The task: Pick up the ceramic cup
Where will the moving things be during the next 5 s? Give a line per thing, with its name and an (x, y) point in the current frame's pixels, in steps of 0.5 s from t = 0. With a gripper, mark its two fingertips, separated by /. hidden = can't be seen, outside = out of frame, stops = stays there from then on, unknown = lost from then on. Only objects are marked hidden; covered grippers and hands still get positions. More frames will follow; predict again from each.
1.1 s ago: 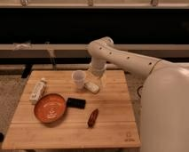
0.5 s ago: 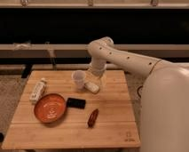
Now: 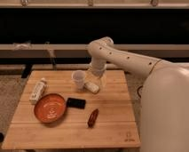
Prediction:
translucent white cup: (79, 79) (79, 79) (79, 79) (79, 79) (79, 79) (79, 79) (79, 79) (79, 79) (80, 79) (78, 76) (76, 73)
robot's right gripper: (101, 88)/(86, 77) (101, 88)/(86, 77) (101, 88)/(86, 77) (95, 86)/(79, 77) (90, 86)/(74, 78) (91, 86)/(75, 77) (91, 88)/(76, 80) (89, 88)/(79, 83) (84, 85)/(83, 84) (81, 80)/(80, 79) (80, 76)/(79, 76)

